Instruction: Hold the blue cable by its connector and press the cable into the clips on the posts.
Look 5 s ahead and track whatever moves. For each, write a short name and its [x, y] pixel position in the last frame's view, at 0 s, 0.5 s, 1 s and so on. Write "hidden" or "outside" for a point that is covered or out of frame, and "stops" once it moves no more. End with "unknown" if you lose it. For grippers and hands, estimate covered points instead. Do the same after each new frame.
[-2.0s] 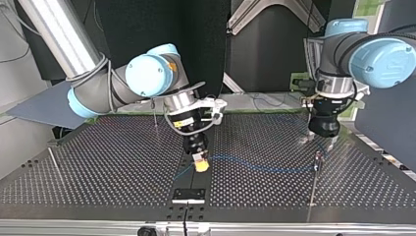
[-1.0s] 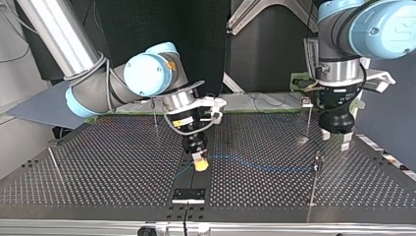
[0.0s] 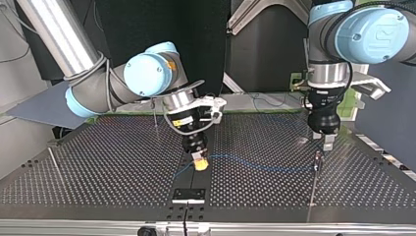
robot's left gripper: [323, 142] [322, 142] [321, 142] [321, 141] [301, 148] [292, 158] [291, 170] [284, 175] [283, 174] [283, 174] [285, 171]

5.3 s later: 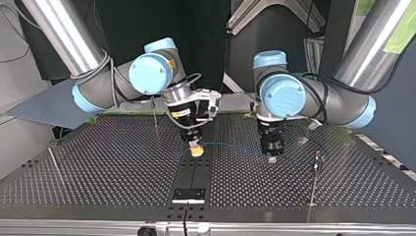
blue cable: [274, 155] [268, 138] [266, 128] [261, 121] [257, 118] [255, 117] [254, 114] [252, 112] [250, 110] [248, 108] [246, 106]
robot's left gripper: [273, 161] [257, 143] [250, 125] [234, 112] [224, 101] [221, 95] [219, 91] [213, 87] [207, 86] [201, 85] [195, 77]
robot's right gripper: [198, 147] [190, 132] [184, 125] [180, 115] [175, 102] [173, 86] [165, 76] [157, 60] [148, 70] [134, 82] [126, 87]

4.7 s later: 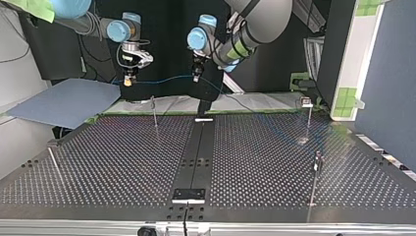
blue cable: [247, 108] [246, 105] [245, 107] [244, 107] [243, 114] [241, 116] [242, 116] [240, 119] [239, 118] [238, 121] [237, 124]
robot's left gripper: [197, 81] [194, 76] [184, 83] [171, 88] [167, 96] [164, 100] [164, 101] [163, 96] [162, 96] [167, 103] [169, 111]
robot's right gripper: [131, 81] [124, 90] [124, 87] [125, 88] [126, 94] [119, 96] [125, 98] [120, 99] stops

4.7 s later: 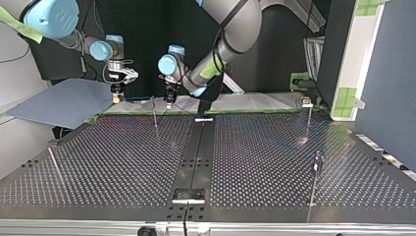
blue cable: [238, 123] [237, 125] [235, 127] [234, 129] [235, 125] [236, 116] [237, 112] stops
robot's left gripper: [169, 108] [169, 111] [173, 118] [177, 120] [174, 118] [169, 106] [158, 89] [159, 88] [159, 89] [157, 90] [155, 92]
robot's right gripper: [119, 99] [116, 99] [111, 102] [111, 105] [112, 106] stops

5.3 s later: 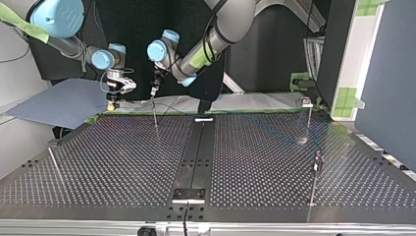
blue cable: [237, 113] [237, 113] [237, 113] [237, 113] [237, 113] [236, 115] [235, 119] [232, 124] [230, 128] stops
robot's left gripper: [155, 92] [156, 90] [156, 95] [159, 94] [160, 90] [163, 86] [170, 86] [176, 89] [181, 88] [192, 87] [199, 80]
robot's right gripper: [114, 106] [115, 106] [115, 106] [114, 106] [115, 106] [113, 106] [109, 110] [102, 112] [96, 118] [95, 123] [96, 123]

